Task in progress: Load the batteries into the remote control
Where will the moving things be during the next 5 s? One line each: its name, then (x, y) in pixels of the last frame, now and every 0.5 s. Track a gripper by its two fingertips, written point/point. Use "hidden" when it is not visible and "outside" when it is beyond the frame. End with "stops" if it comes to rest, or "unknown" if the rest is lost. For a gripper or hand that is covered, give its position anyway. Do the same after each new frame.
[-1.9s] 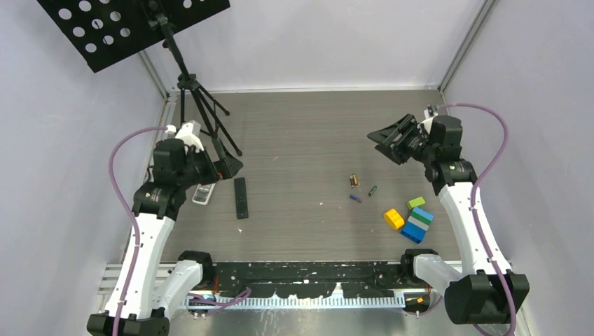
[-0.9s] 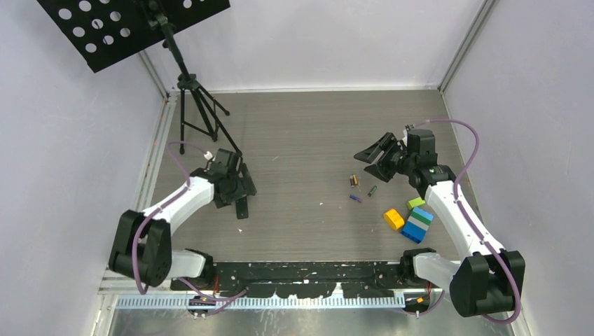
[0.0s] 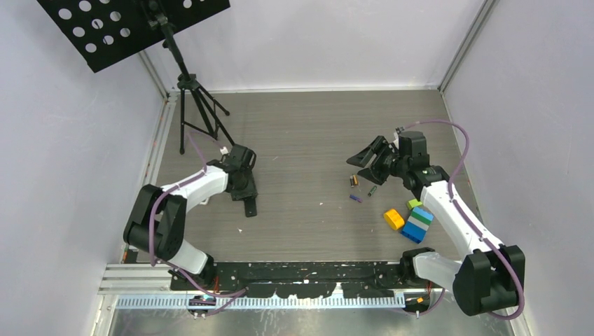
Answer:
black remote control: (249, 196) (280, 155) (292, 134) (295, 149) (294, 159) (296, 147) (296, 150) (295, 150) (293, 152) (291, 154) (292, 161)
black battery cover: (251, 209) (280, 173) (292, 154) (290, 168) (288, 178) (295, 150) (306, 146) (307, 146) (306, 148) (304, 149) (306, 159)
robot's left gripper: (245, 198)/(254, 195) (284, 156)/(289, 153) (295, 134)/(295, 130) (297, 151)/(297, 150) (296, 162)/(295, 161) (293, 159)/(292, 164) (279, 149)/(294, 159) (288, 156)/(297, 161) (286, 155)/(296, 160) (289, 157)/(291, 158) (292, 159)/(294, 160)
robot's right gripper: (348, 161)/(358, 172) (312, 159)/(319, 165) (290, 162)/(294, 163) (296, 162)/(305, 155) (286, 143)/(296, 144) (293, 125)/(296, 129) (303, 136)/(306, 146) (300, 137)/(302, 149) (298, 140)/(299, 151) (293, 144)/(295, 156) (316, 148)/(320, 166)

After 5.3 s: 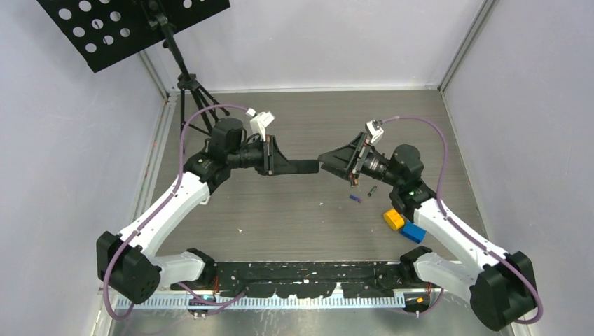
black remote control: (294, 166) (296, 164) (296, 162) (297, 163) (297, 162) (298, 159) (297, 152) (296, 156) (294, 159) (292, 161) (286, 165)
black battery cover: (309, 166) (313, 165) (314, 163) (316, 164) (318, 163) (318, 159) (316, 151) (315, 155) (314, 159) stops
robot's left gripper: (294, 168)/(296, 169) (297, 167)/(298, 167) (296, 165)/(298, 165) (300, 166)/(301, 166) (302, 164)/(303, 164) (302, 159)/(302, 159) (295, 154)/(295, 153) (295, 157)/(296, 156) (293, 161)/(295, 161) (291, 163)/(292, 162) (289, 164)/(291, 164)
robot's right gripper: (319, 156)/(322, 164) (316, 166)/(322, 166) (316, 161)/(324, 162) (312, 165)/(318, 162) (310, 165)/(310, 163) (313, 159)/(313, 159) (320, 150)/(319, 152) (320, 153)/(320, 154) (322, 158)/(323, 159) (319, 161)/(320, 162) (317, 158)/(318, 158)

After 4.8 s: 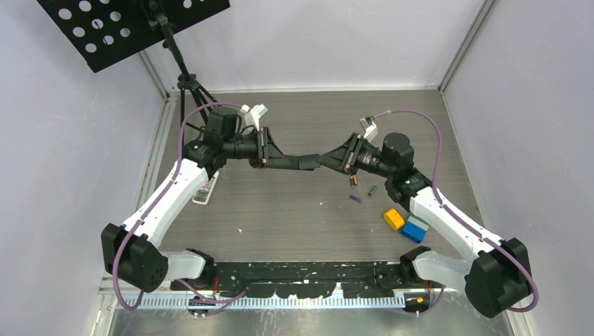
black remote control: (291, 162) (279, 168) (271, 178) (272, 181) (274, 182) (283, 193) (282, 200) (283, 200) (283, 177) (278, 135) (278, 134)
robot's left gripper: (289, 164)/(291, 163) (283, 168)/(285, 167) (273, 182)/(275, 182) (273, 183)/(275, 182) (275, 184)/(277, 184) (282, 194)/(283, 195) (280, 201)/(280, 203) (281, 200)/(281, 202) (284, 172)/(290, 180) (279, 138)/(283, 140) (281, 131)/(283, 133)
robot's right gripper: (318, 158)/(319, 160) (318, 155)/(318, 155) (315, 156)/(315, 156) (310, 166)/(310, 166) (303, 159)/(313, 166) (293, 212)/(296, 205) (300, 215)/(300, 206) (296, 214)/(295, 210) (289, 194)/(289, 193) (281, 158)/(282, 158) (281, 159)/(281, 159)

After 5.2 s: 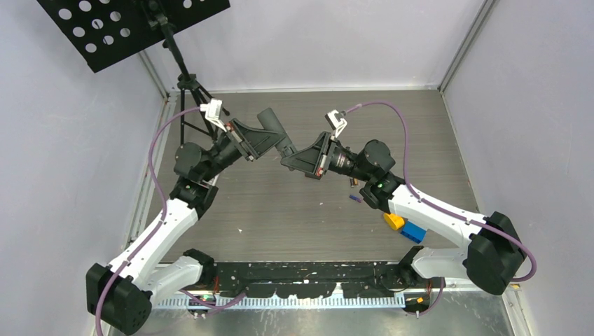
black remote control: (278, 135) (277, 141) (274, 152) (273, 162) (272, 166) (271, 167) (271, 168) (271, 171) (273, 173) (276, 169) (284, 160)
purple and blue battery: (355, 198) (355, 198) (355, 198) (355, 198) (355, 199) (355, 201) (355, 199) (355, 199) (355, 201) (344, 193) (317, 174)
robot's left gripper: (283, 131)/(284, 132) (280, 134)/(281, 134) (273, 152)/(274, 152) (273, 159)/(275, 159) (274, 159)/(275, 160) (274, 160)/(275, 160) (273, 161)/(275, 161) (274, 165)/(276, 165) (275, 167)/(277, 167) (278, 165)/(279, 165) (289, 152)/(290, 151)
robot's right gripper: (281, 160)/(281, 160) (287, 163)/(292, 166) (337, 178)/(348, 187) (355, 192)/(361, 202) (353, 187)/(360, 195) (352, 189)/(362, 198) (353, 190)/(367, 201) (346, 193)/(362, 195) (350, 198)/(358, 197) (350, 193)/(351, 193) (307, 155)/(308, 155)

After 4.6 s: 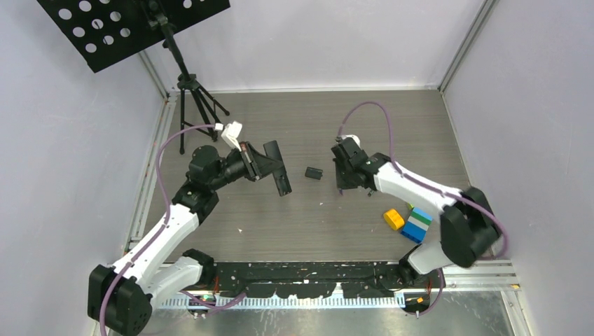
black remote control: (278, 168) (286, 157) stops
purple and blue battery: (341, 190) (310, 169) (301, 167) (298, 170) stops
robot's left gripper: (280, 161)/(282, 161) (289, 150)/(290, 150) (291, 145)/(291, 144) (291, 143)/(291, 143) (292, 144)/(293, 143) (292, 143)/(292, 142) (291, 142)/(291, 140) (293, 144)/(294, 142) (292, 145)/(292, 143) stops
robot's right gripper: (341, 185)/(342, 185) (306, 153)/(306, 153) (301, 152)/(301, 151) (296, 158)/(297, 158) (293, 163)/(294, 163) (293, 162)/(294, 162) (294, 161)/(295, 161) (296, 164)/(299, 162) (296, 165)/(298, 164) (295, 168)/(297, 167) (291, 170)/(293, 169)

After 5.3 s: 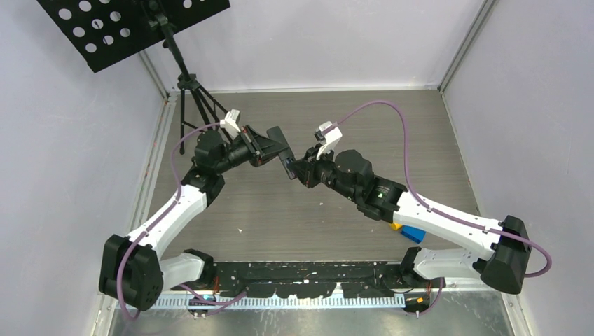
black remote control: (283, 152) (281, 151) (279, 148) (279, 146) (278, 142) (277, 140) (277, 140) (277, 140) (277, 139) (276, 139) (272, 154)
purple and blue battery: (292, 171) (291, 167) (290, 161) (290, 160) (289, 156) (289, 155) (289, 155) (289, 154) (289, 153) (287, 153) (281, 170)
robot's left gripper: (285, 145)/(286, 143) (281, 145)/(281, 143) (280, 143)/(280, 141) (279, 139)/(280, 138) (278, 135)/(278, 134) (277, 133)/(277, 132) (278, 133)/(278, 132) (278, 131)/(278, 129) (278, 131)/(278, 129) (277, 131)/(277, 130) (272, 148)/(272, 148)
robot's right gripper: (290, 166)/(292, 165) (288, 168)/(294, 166) (290, 164)/(302, 161) (305, 157)/(321, 160) (299, 148)/(306, 159) (287, 145)/(291, 156) (281, 143)/(283, 151) (281, 146)/(282, 148) (283, 146)/(285, 154) (287, 147)/(288, 155) (323, 156)/(331, 161)

